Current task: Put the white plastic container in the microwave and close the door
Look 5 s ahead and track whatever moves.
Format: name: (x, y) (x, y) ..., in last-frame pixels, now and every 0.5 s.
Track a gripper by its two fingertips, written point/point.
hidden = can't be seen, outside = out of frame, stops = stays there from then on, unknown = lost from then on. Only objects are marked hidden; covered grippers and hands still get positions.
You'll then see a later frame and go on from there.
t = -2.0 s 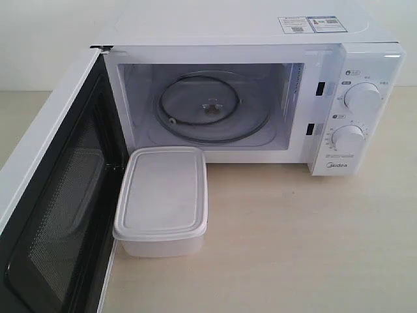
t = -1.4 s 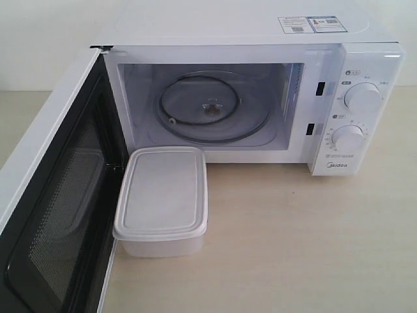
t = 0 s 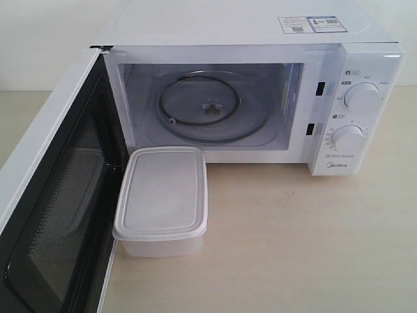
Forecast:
robot's right gripper: outside outside (284, 113)/(284, 113) (258, 106)/(258, 106) (287, 143)/(287, 143) (231, 151)/(231, 151) (211, 165)/(213, 167) (199, 162)/(211, 171) (204, 173)/(217, 182) (203, 175)/(216, 183) (196, 179)/(210, 186)

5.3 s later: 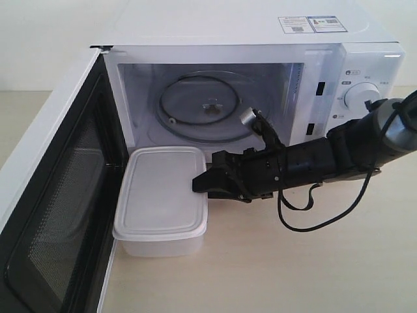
white plastic container: (162, 201) (160, 200) (160, 199) (172, 193) (184, 188) (207, 173) (226, 175) (230, 169) (224, 159) (218, 149) (214, 134)
robot's right gripper: (192, 184)/(205, 191) (189, 184)/(202, 191) (191, 184)/(198, 188) (199, 181)/(203, 183) (224, 175)/(229, 177) (260, 169)/(264, 172) (285, 163)/(290, 167) (270, 165)/(275, 170) (236, 160)/(240, 166) (246, 168)/(250, 174) (226, 158)/(228, 165)

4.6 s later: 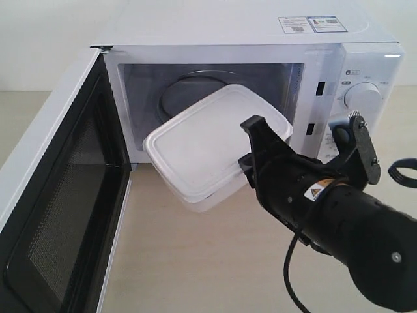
white plastic container: (217, 147) (213, 131) (210, 114) (199, 106) (215, 101) (210, 93) (210, 91) (213, 105) (213, 105) (213, 104) (210, 99)
robot's right gripper: (244, 160)/(247, 166) (223, 156)/(225, 163) (228, 124)/(229, 131) (214, 116)/(216, 121) (228, 110)/(229, 116) (222, 98)/(223, 104) (221, 95)/(223, 104) (212, 99)/(218, 112) (202, 131)/(212, 131) (202, 123)/(202, 123) (193, 111)/(193, 111)

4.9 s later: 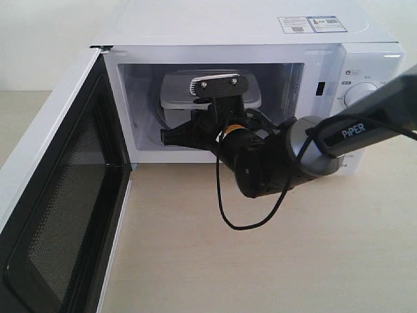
robot's right gripper: (193, 115)/(193, 115) (192, 116)/(192, 116) (212, 133)/(212, 133) (224, 200)/(225, 200) (239, 238)/(239, 238) (250, 224)/(250, 224) (277, 196)/(277, 196) (358, 226)/(358, 226) (318, 172)/(318, 172) (312, 164)/(312, 164) (366, 114)/(366, 114)

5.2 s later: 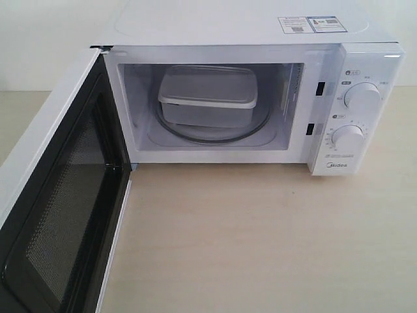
microwave door: (60, 195) (60, 195) (60, 195) (60, 195) (60, 195) (60, 195) (60, 195) (60, 195) (60, 195) (88, 194) (188, 165)
robot's left gripper: outside outside outside outside outside outside outside outside outside (46, 159)/(48, 160) (143, 112)/(145, 112)

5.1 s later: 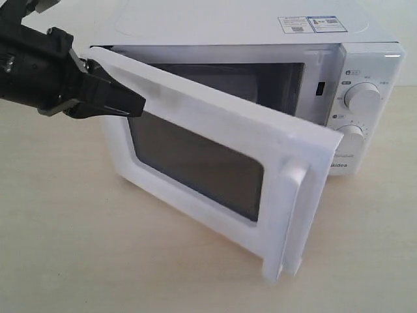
microwave door: (211, 157) (224, 129) (224, 128) (223, 132) stops

